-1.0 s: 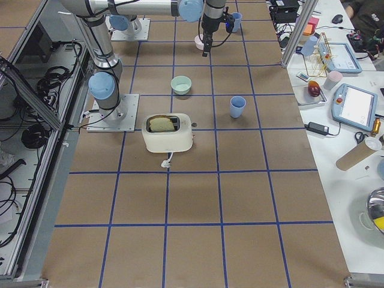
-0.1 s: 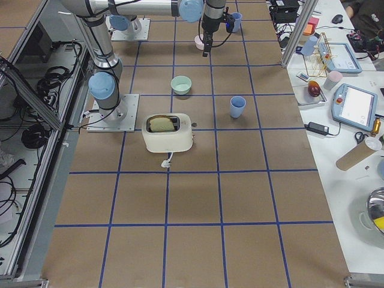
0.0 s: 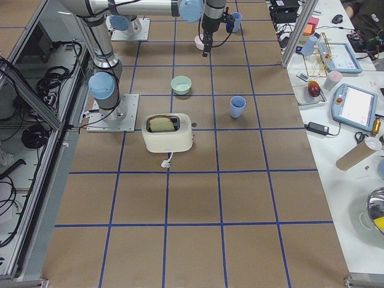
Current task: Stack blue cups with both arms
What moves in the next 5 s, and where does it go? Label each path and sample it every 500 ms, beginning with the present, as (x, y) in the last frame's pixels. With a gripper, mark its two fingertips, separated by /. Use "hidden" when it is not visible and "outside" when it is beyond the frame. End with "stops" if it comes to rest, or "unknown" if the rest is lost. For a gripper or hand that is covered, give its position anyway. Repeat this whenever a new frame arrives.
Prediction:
blue cup: (238, 106) (238, 106) (238, 106) (238, 106) (238, 106) (238, 106) (238, 106) (236, 107) (235, 99) (234, 85) (233, 72)
blue cup: (236, 22) (236, 22) hidden hidden hidden hidden (230, 50) (230, 56) hidden hidden hidden
right gripper: (205, 56)/(205, 49) (206, 59)/(207, 52) (214, 73)/(215, 65) (221, 86)/(224, 78) (226, 98)/(229, 90) (230, 110)/(232, 101) (232, 118)/(233, 109) (232, 116)/(233, 109) (232, 106)/(234, 100) (233, 90)/(235, 84) (232, 75)/(235, 69)
left gripper: outside outside outside (237, 19)/(237, 13) (236, 25)/(236, 19) (235, 36)/(234, 31) (233, 49)/(232, 43) (231, 48)/(230, 42) (220, 39)/(219, 32) (202, 22)/(201, 16) outside

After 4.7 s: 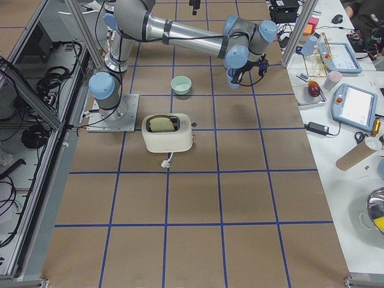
blue cup: (233, 79) (232, 66) (230, 54) (229, 44) (230, 47) (230, 51) stops
right gripper: (233, 83)/(236, 77) (231, 69)/(234, 64) (228, 56)/(232, 50) (226, 45)/(230, 39) (226, 48)/(231, 42) (226, 51)/(231, 45) (231, 55)/(234, 48) (229, 59)/(230, 51) (215, 61)/(215, 54) (209, 59)/(209, 52) (204, 58)/(204, 50)

